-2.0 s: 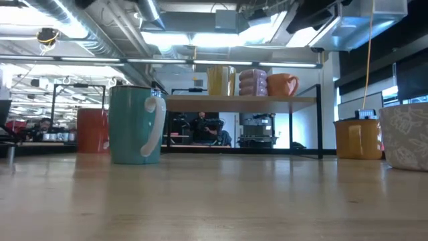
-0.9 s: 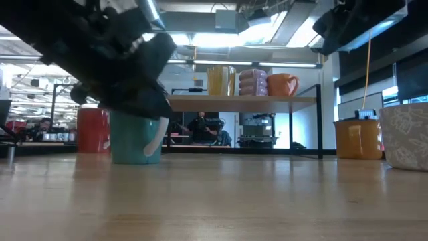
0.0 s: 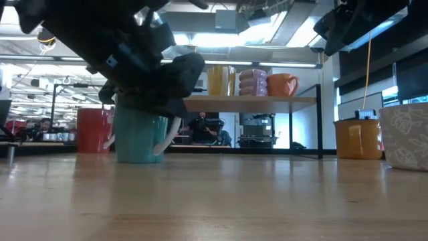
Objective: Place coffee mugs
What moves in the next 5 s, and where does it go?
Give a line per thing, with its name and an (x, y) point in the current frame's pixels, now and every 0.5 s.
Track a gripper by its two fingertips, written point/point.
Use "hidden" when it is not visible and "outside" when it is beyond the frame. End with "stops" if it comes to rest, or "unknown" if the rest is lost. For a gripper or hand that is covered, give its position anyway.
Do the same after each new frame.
teal mug with white handle: (144, 125) (155, 126) (138, 120) (122, 116) (121, 116) (120, 116) (125, 118) (141, 122) (157, 126) (167, 82) (176, 25)
robot's left gripper: (179, 116)/(186, 116) (182, 122)/(184, 122) (148, 119)/(149, 118) (132, 101)/(132, 100) (113, 108)/(115, 103) (120, 102)/(126, 95) (146, 114)/(155, 109) (174, 114)/(186, 109) (193, 122)/(198, 122) (213, 73)/(214, 72) outside
robot's right gripper: (345, 44)/(330, 54) (345, 44)/(330, 54) (342, 41)/(328, 52) (337, 35)/(323, 47) (338, 34)/(324, 46) (338, 34)/(324, 46) (337, 35)/(323, 47) (337, 35)/(323, 47) (334, 36)/(321, 47) (334, 36)/(321, 47) (301, 38)/(294, 47)

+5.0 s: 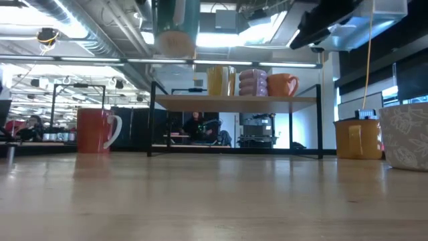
teal mug with white handle: (177, 21) (182, 38) (184, 51) (185, 63) (186, 74) (187, 77) stops
robot's left gripper: outside (189, 15)/(189, 15) (196, 46)/(196, 45) (196, 57)/(196, 57) (196, 66)/(196, 65) (197, 72)/(197, 72) (193, 76)/(193, 76) (193, 77)/(193, 77) (192, 75)/(192, 75) (193, 77)/(193, 77) (190, 81)/(191, 80)
robot's right gripper: (298, 39)/(292, 47) (272, 50)/(275, 57) stops

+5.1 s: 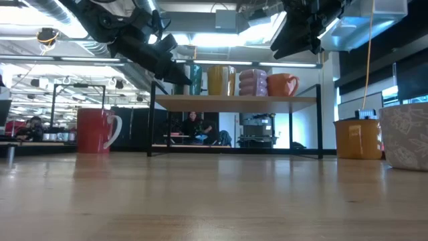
robot's left gripper: (190, 82)/(191, 81) (184, 74)/(186, 73) (172, 68)/(174, 68) (175, 28)/(174, 23) (180, 13)/(179, 5) (190, 12)/outside outside (203, 3)/outside (203, 5)/outside (203, 8)/outside outside
robot's right gripper: (271, 50)/(274, 57) (271, 49)/(274, 57) (271, 49)/(274, 57) (273, 49)/(275, 57) (312, 36)/(309, 51) outside outside outside outside outside outside

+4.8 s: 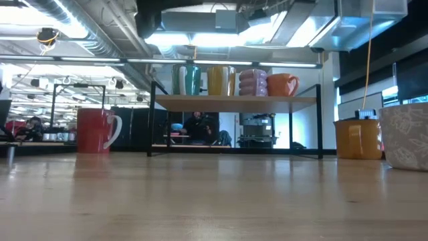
light green mug with white handle: hidden (322, 65) (310, 101) (306, 120) (307, 127) (307, 127) (307, 127) (307, 127) (307, 127) (298, 127) (299, 108)
robot's left gripper: (202, 2)/outside outside (156, 5)/outside stops
robot's right gripper: outside (332, 37)/(331, 37) (299, 100)/(299, 100) (294, 117)/(294, 117) (295, 122)/(292, 123) (295, 22)/(289, 33) outside/(353, 18) (363, 81)/(354, 92) (324, 112)/(322, 116) (291, 125)/(292, 126) (289, 119)/(289, 119)

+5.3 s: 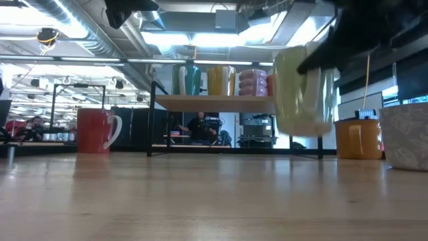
light green mug with white handle: (304, 90) (294, 59) (286, 62) (285, 68) (284, 73) stops
robot's left gripper: (157, 7)/outside (157, 7)/outside (158, 9)/outside (159, 10)/outside (159, 10)/outside (159, 10)/outside (159, 10)/outside (159, 11)/outside (151, 19)/(154, 6) (104, 67)/(115, 65) (99, 100)/(111, 100)
robot's right gripper: (301, 70)/(300, 70) (296, 30)/(296, 30) (287, 44)/(287, 44) (290, 62)/(290, 62) (287, 71)/(287, 71) (288, 72)/(288, 72) (293, 74)/(291, 75) (314, 57)/(313, 60) (323, 28)/(322, 36) (336, 33)/(333, 43) (338, 39)/(334, 47)

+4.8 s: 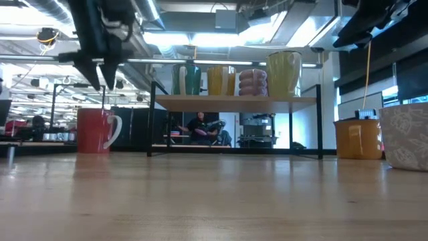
red mug with white handle: (97, 131) (97, 131) (95, 130) (96, 122) (98, 113) (114, 94) (140, 114) (154, 118) (169, 123) stops
robot's left gripper: (100, 88)/(112, 88) (98, 111)/(109, 111) (97, 119)/(101, 120) (98, 117)/(98, 117) (104, 99)/(104, 98) (113, 73)/(113, 72) (135, 94)/(134, 94) (161, 109)/(157, 109) (166, 70)/(160, 66) (146, 15)/(143, 8) (106, 28)/(100, 19)
robot's right gripper: (339, 36)/(335, 45) (341, 43)/(337, 50) (341, 45)/(338, 52) (341, 47)/(338, 53) (340, 47)/(337, 54) (341, 45)/(338, 53) (342, 43)/(338, 51) (342, 43)/(339, 51) (342, 41)/(338, 50) (328, 4)/(323, 19) outside/(287, 16)

